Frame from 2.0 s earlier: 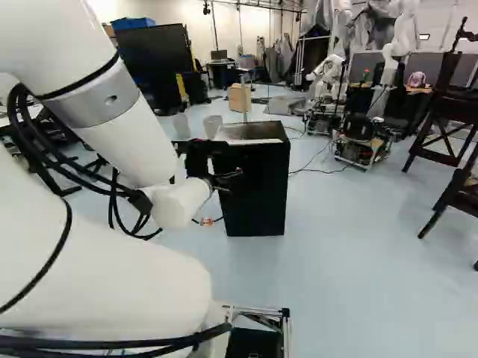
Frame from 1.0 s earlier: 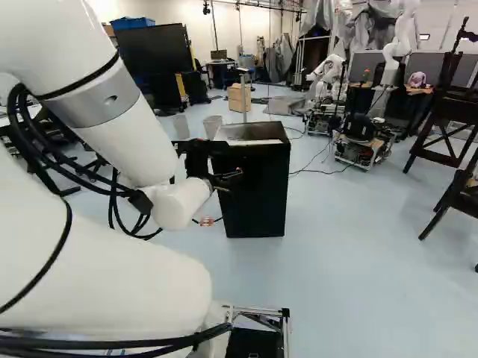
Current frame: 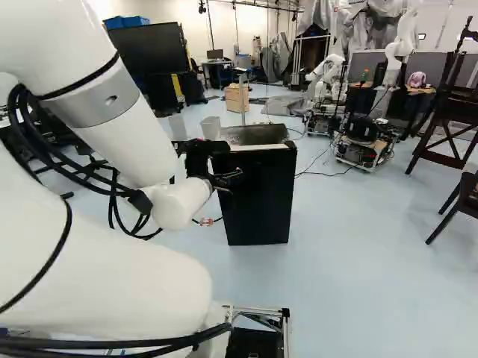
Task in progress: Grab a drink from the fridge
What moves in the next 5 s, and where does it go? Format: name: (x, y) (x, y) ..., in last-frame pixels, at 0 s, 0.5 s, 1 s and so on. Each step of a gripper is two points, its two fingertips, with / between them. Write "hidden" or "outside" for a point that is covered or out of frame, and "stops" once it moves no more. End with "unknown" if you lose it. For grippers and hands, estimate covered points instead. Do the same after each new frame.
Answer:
black mini fridge door: (256, 198) (259, 201) (264, 205) (268, 208) (271, 210) stops
robot's right gripper: (206, 169)/(240, 170) (206, 169)/(240, 170) (206, 169)/(240, 170) (206, 169)/(240, 170) (206, 169)/(240, 170) (206, 169)/(239, 170) (205, 168)/(238, 170) (203, 166)/(236, 169) (202, 163)/(234, 168) (201, 160)/(232, 167) (200, 157)/(230, 166)

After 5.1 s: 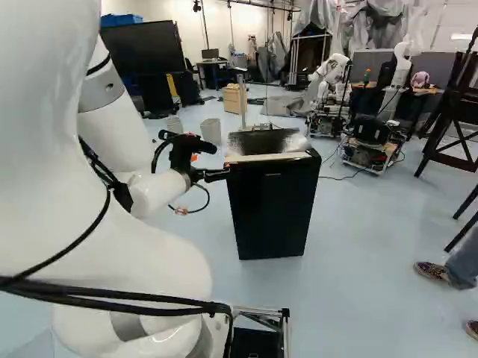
robot's right gripper: (200, 157)/(230, 167) (203, 163)/(231, 174) (206, 168)/(232, 179) (207, 163)/(231, 175) (209, 167)/(231, 180) (212, 172)/(232, 185) (216, 171)/(234, 186) (219, 170)/(236, 186) stops

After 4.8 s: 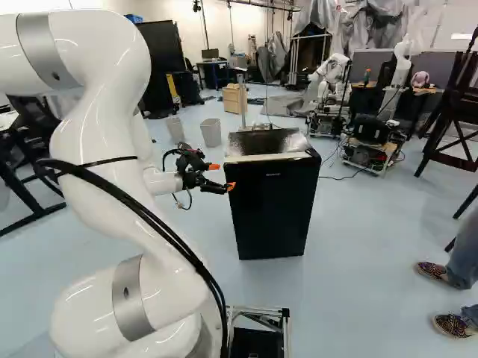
black mini fridge door: (272, 210) (272, 210) (272, 210) (272, 210) (272, 210) (273, 214) (274, 219) (277, 225) (280, 230) (283, 233) (287, 237)
robot's right gripper: (222, 168)/(237, 185) (222, 168)/(238, 184) (223, 167)/(238, 184) (225, 167)/(240, 184) (229, 167)/(243, 184) (232, 170)/(247, 188) (234, 175)/(251, 194) (240, 183)/(256, 203) (246, 192)/(263, 215) (253, 202)/(271, 228) (261, 209)/(279, 237)

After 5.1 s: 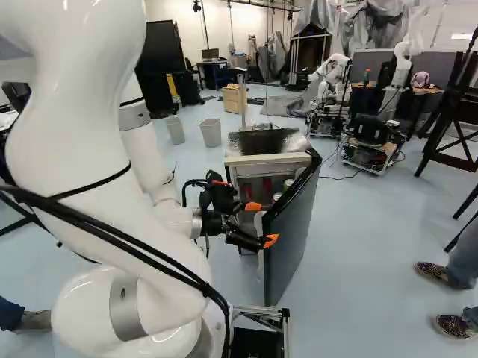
black mini fridge door: (288, 238) (292, 240) (295, 242) (299, 243) (304, 245) (311, 246) (318, 247) (327, 247) (333, 246) stops
robot's right gripper: (262, 209)/(280, 239) (271, 213)/(287, 245) (281, 214)/(295, 249) (292, 214)/(304, 252) (304, 216)/(312, 255) (316, 217)/(321, 258) (329, 218)/(331, 259) (341, 218)/(341, 259) (354, 218)/(351, 259) (353, 221)/(351, 264) (335, 216)/(343, 258)

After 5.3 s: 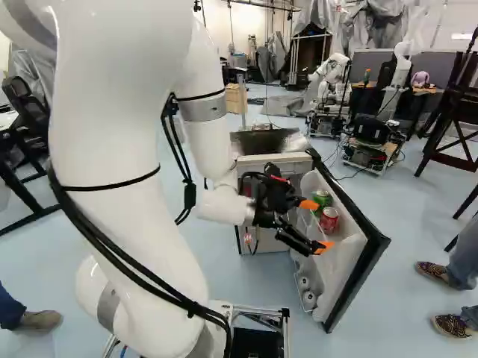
robot's right gripper: (319, 210)/(335, 247) (295, 197)/(319, 225) (279, 187)/(306, 207) (262, 185)/(291, 198) (245, 188)/(274, 196) (247, 192)/(275, 200) (249, 193)/(276, 199) (248, 194)/(275, 199) (249, 195)/(274, 200) (247, 195)/(272, 199) (245, 194)/(269, 197)

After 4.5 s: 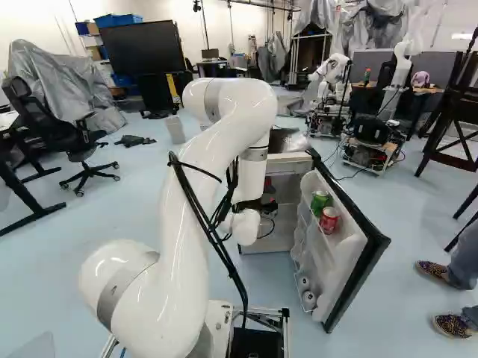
robot's right gripper: (247, 195)/(272, 199) (245, 194)/(269, 197) (246, 191)/(271, 193) (250, 189)/(274, 191) (250, 188)/(274, 188) (248, 189)/(271, 188) (246, 190)/(269, 188) stops

